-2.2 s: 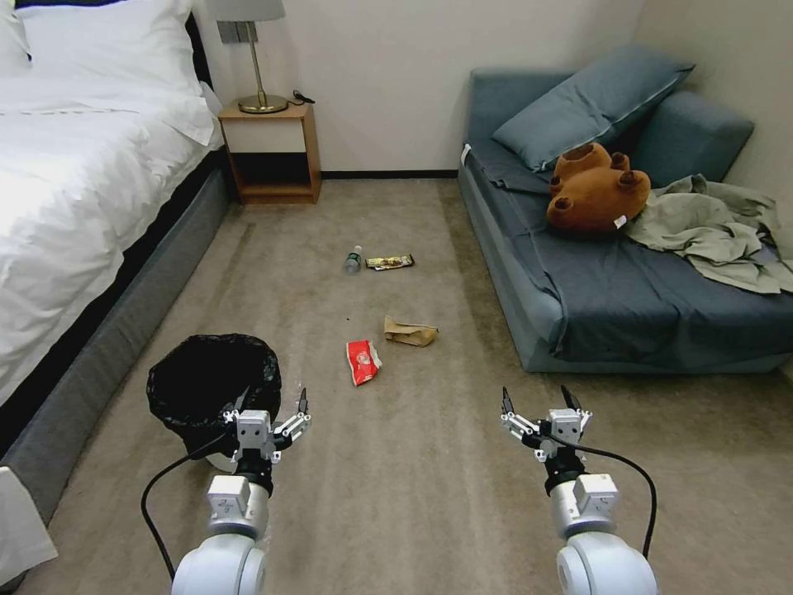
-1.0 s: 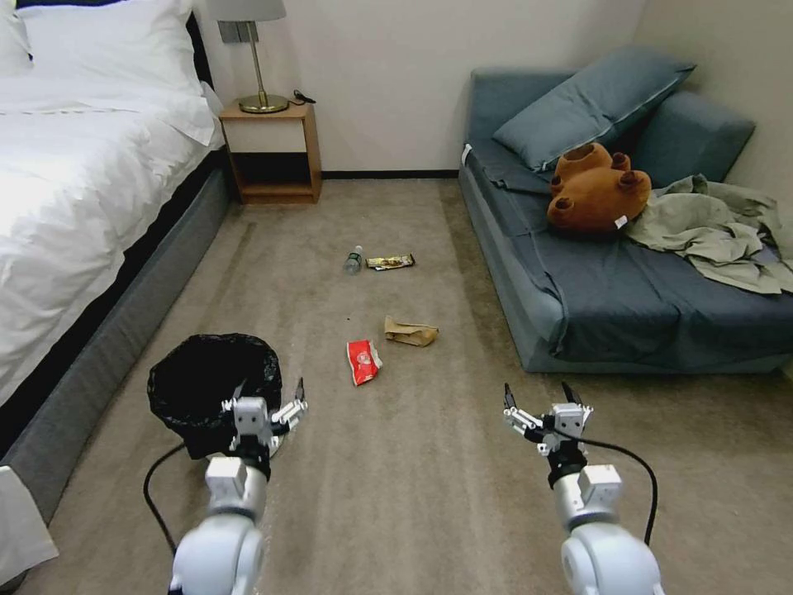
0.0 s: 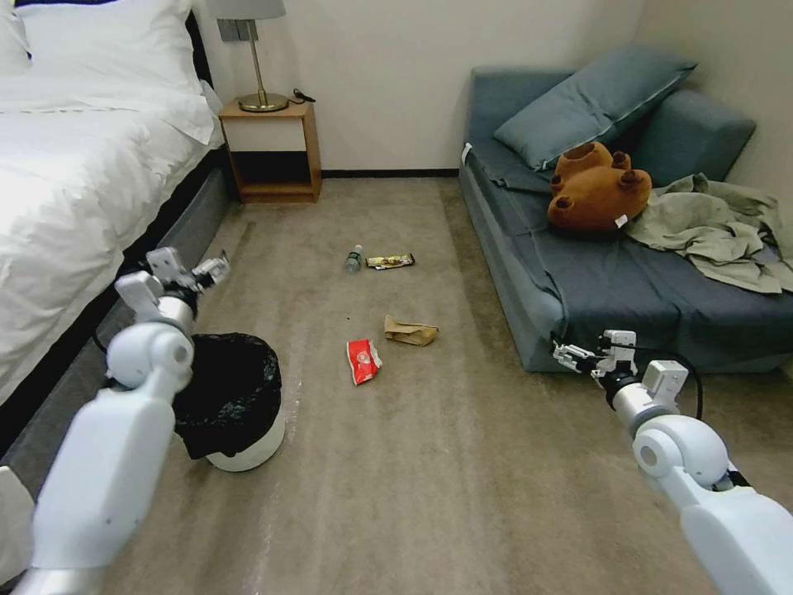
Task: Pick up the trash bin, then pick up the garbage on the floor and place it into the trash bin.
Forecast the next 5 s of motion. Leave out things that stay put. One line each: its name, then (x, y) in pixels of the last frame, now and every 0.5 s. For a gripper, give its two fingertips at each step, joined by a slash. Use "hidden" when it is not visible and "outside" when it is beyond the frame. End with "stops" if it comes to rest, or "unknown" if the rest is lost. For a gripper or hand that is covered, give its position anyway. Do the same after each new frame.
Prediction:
white trash bin with black liner: (218, 400) (218, 400) (218, 400) (218, 400) (218, 400) (218, 400) (220, 400) (226, 399) (243, 390) (252, 363) (233, 334)
robot's left gripper: (179, 270)/(227, 256) (169, 262)/(219, 250) (148, 303)/(199, 292) (110, 315)/(167, 309) (119, 353)/(173, 347) (148, 379)/(197, 372) (164, 387)/(196, 382) (182, 384)/(192, 382) (201, 367)/(207, 365) (204, 338)/(206, 337) (176, 303)/(179, 303)
robot's right gripper: (599, 335)/(551, 333) (606, 318)/(558, 315) (606, 331)/(558, 330) (607, 336)/(558, 335) (601, 343)/(553, 342) (603, 346)/(556, 345) (596, 343)/(550, 341) (594, 346)/(548, 345) (602, 348)/(555, 346) (600, 350)/(552, 348) (588, 345)/(541, 347)

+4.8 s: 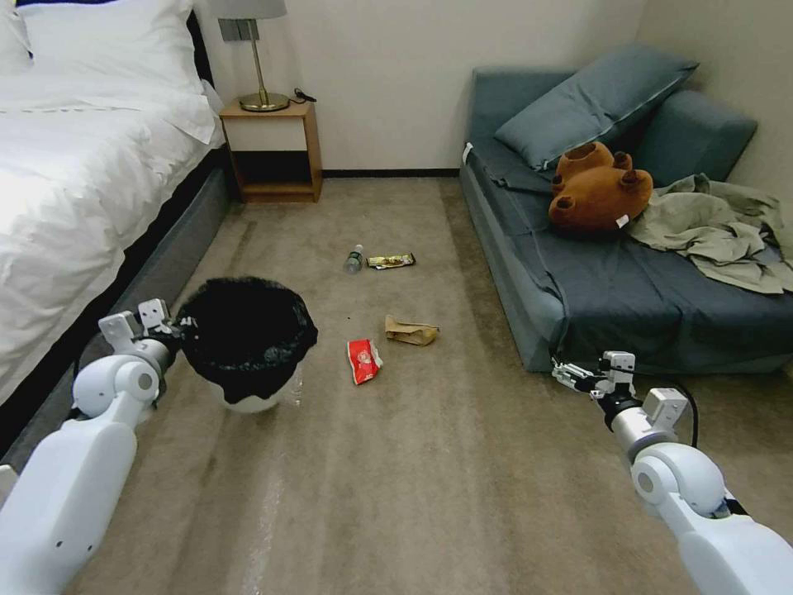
white trash bin with black liner: (247, 343) (213, 321) (211, 308) (199, 305) (188, 306) (185, 303) (187, 303) (186, 305) (185, 305) (185, 307) (185, 315)
red and white wrapper: (363, 362) (363, 362) (363, 362) (363, 363) (361, 370) (363, 380) (361, 395) (361, 415) (359, 445) (356, 482) (353, 513)
brown paper bag: (410, 332) (410, 332) (410, 332) (410, 333) (409, 339) (411, 348) (411, 360) (412, 378) (415, 404) (416, 434) (416, 458)
robot's left gripper: (193, 317)/(195, 317) (156, 287)/(159, 287) (157, 272)/(160, 272) (143, 272)/(146, 272) (129, 270)/(132, 270) (127, 267)/(130, 267) (130, 268)/(133, 268) (131, 269)/(133, 269) (128, 270)/(131, 270) (130, 272)/(133, 272) (131, 278)/(133, 278)
robot's right gripper: (597, 349)/(550, 348) (576, 344)/(530, 350) (564, 339)/(519, 343) (560, 340)/(516, 345) (548, 339)/(505, 344) (536, 338)/(493, 346) (530, 340)/(488, 348) (524, 345)/(482, 353) (521, 349)/(480, 357) (511, 351)/(470, 360) (493, 353)/(453, 366)

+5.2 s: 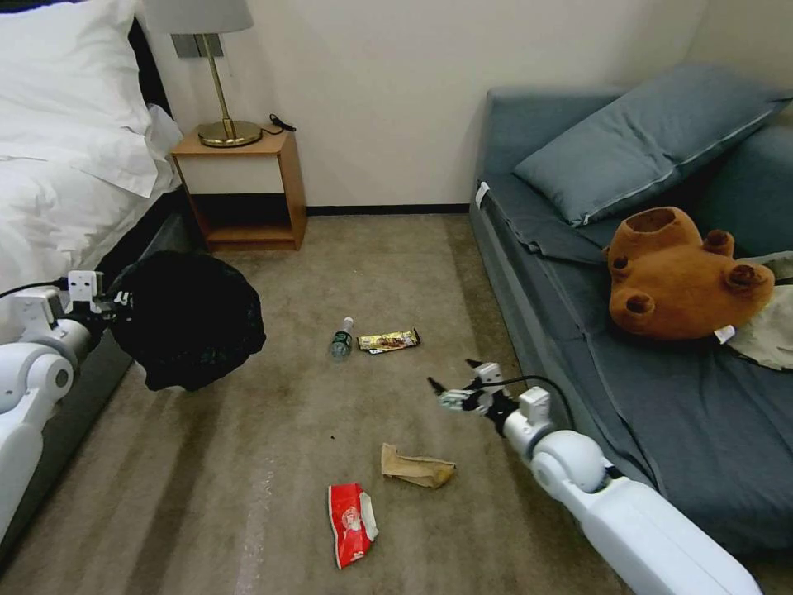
white trash bin with black liner: (186, 320) (181, 340) (198, 345) (213, 352) (208, 356) (200, 357) (202, 352) (201, 352) (203, 356) (210, 360) (243, 354)
red and white wrapper: (352, 523) (352, 523) (352, 523) (352, 523) (350, 523) (349, 523) (351, 524) (352, 524) (361, 499) (364, 395) (318, 342)
robot's left gripper: (131, 287)/(134, 287) (124, 306)/(127, 306) (143, 314)/(146, 314) (161, 319)/(163, 319) (154, 325)/(157, 325) (144, 325)/(146, 325) (149, 320)/(151, 320) (147, 319)/(150, 319) (150, 323)/(153, 323) (157, 329)/(160, 330) (202, 321)/(204, 321)
robot's right gripper: (467, 360)/(430, 379) (397, 398)/(363, 423) (374, 462)/(343, 498) (377, 490)/(349, 528) (360, 490)/(331, 527) (368, 491)/(343, 522) (377, 492)/(349, 526) (364, 498)/(351, 513) (360, 474)/(360, 474) (385, 356)/(385, 356) (368, 268)/(367, 268)

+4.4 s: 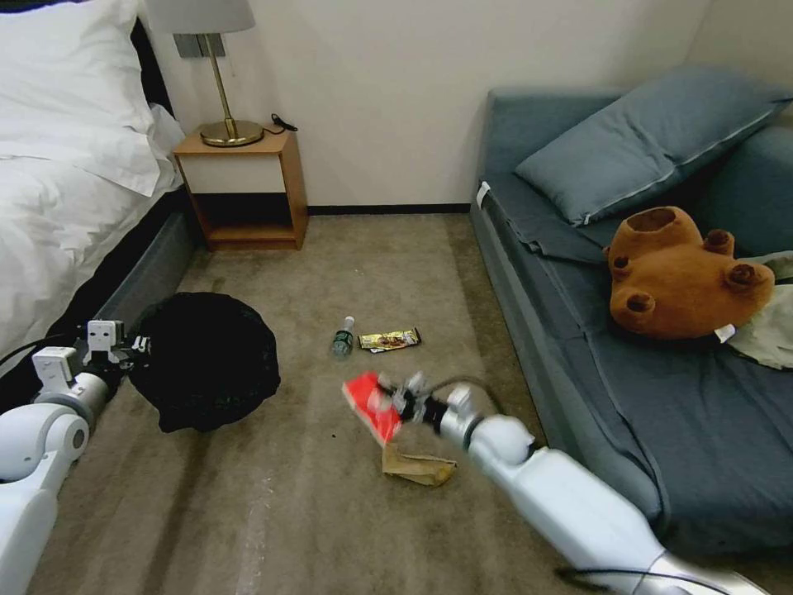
white trash bin with black liner: (203, 361) (236, 355) (269, 350) (275, 349) (275, 353) (260, 359) (241, 364) (247, 367) stops
red and white wrapper: (373, 405) (327, 353) (281, 300) (276, 335) (275, 335) (269, 379) (250, 385) (256, 388) stops
robot's left gripper: (150, 328)/(153, 328) (195, 322)/(197, 322) (221, 320)/(223, 320) (227, 321)/(229, 321) (229, 325)/(231, 325) (212, 326)/(215, 326) (195, 332)/(197, 332) (202, 338)/(204, 338) stops
robot's right gripper: (379, 385)/(379, 385) (381, 278)/(381, 278) (288, 276)/(288, 276) (284, 310)/(284, 310) (288, 304)/(271, 316) (357, 306)/(329, 337) (420, 399)/(408, 440) (425, 436)/(415, 479) (422, 443)/(409, 481) (417, 453)/(409, 475) (413, 458)/(412, 459)

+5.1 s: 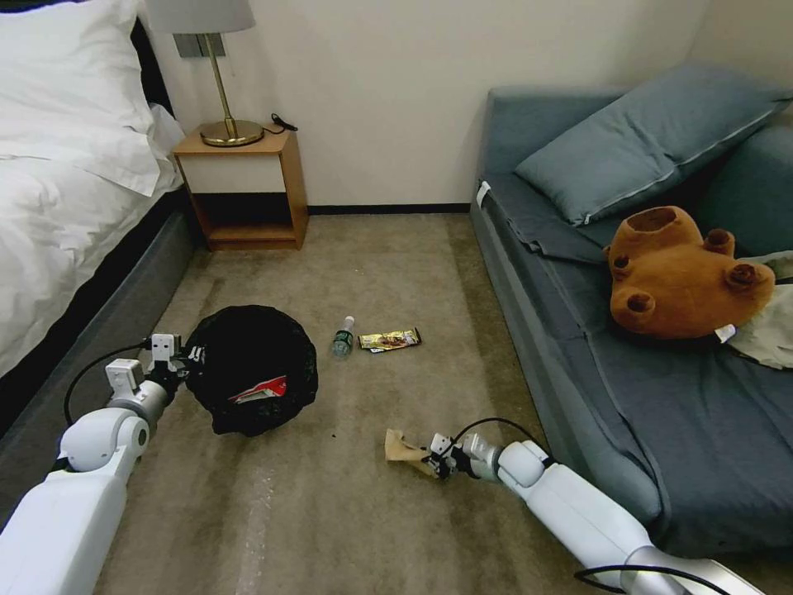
white trash bin with black liner: (252, 369) (262, 368) (273, 366) (279, 357) (280, 357) (273, 357) (242, 349) (214, 350) (186, 352) (179, 355) (180, 360)
red and white wrapper: (259, 389) (268, 388) (278, 387) (285, 377) (289, 376) hidden (256, 368) (231, 369) (206, 369) (200, 373) (202, 378)
brown paper bag: (415, 452) (403, 368) (392, 284) (305, 309) (281, 344) (278, 371) (251, 349) (224, 350) (197, 351) (191, 353) (193, 358)
robot's left gripper: (206, 338)/(208, 338) (214, 339)/(216, 339) (228, 333)/(230, 334) (237, 324)/(239, 324) (233, 327)/(235, 327) (233, 329)/(235, 329) (179, 323)/(181, 323) (131, 336)/(133, 336) (125, 328)/(128, 328) (124, 330)/(126, 329) (126, 337)/(128, 336)
robot's right gripper: (415, 452)/(414, 452) (437, 367)/(437, 367) (390, 288)/(390, 288) (290, 304)/(290, 304) (278, 332)/(272, 343) (286, 307)/(262, 338) (375, 282)/(337, 298) (441, 340)/(404, 350) (437, 353)/(400, 362) (429, 352)/(393, 362) (421, 353)/(385, 363)

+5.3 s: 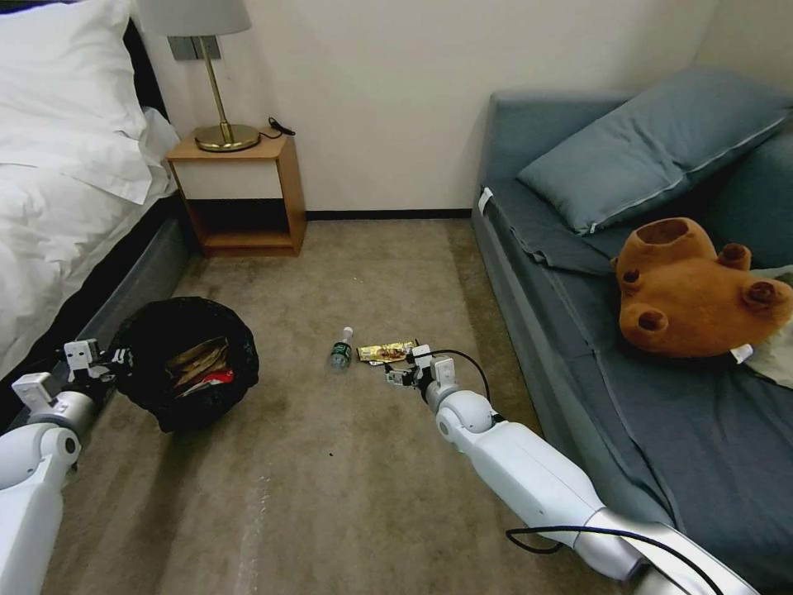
white trash bin with black liner: (185, 363) (192, 365) (195, 367) (195, 367) (195, 367) (197, 372) (198, 379) (200, 387) (198, 387) (203, 387) (209, 387)
red and white wrapper: (206, 381) (211, 383) (214, 384) (214, 384) (215, 384) (217, 389) (219, 396) (222, 403) (222, 403) (228, 402) (236, 400)
brown paper bag: (197, 361) (204, 362) (206, 364) (206, 364) (206, 364) (208, 369) (211, 377) (213, 384) (213, 384) (219, 383) (226, 381)
robot's left gripper: (132, 339)/(134, 339) (140, 342)/(142, 341) (142, 343)/(144, 343) (142, 344)/(144, 344) (143, 343)/(145, 343) (147, 347)/(149, 346) (150, 354)/(153, 353) (152, 368)/(154, 368) (149, 372)/(152, 372) (158, 373)/(160, 372) (166, 376)/(168, 376)
robot's right gripper: (422, 353)/(386, 364) (424, 354)/(388, 364) (424, 355)/(387, 365) (422, 356)/(385, 366) (421, 358)/(385, 368) (420, 362)/(383, 373) (416, 366)/(381, 383) (399, 385)/(375, 420) (413, 414)/(396, 454) (419, 445)/(408, 489) (415, 447)/(402, 489)

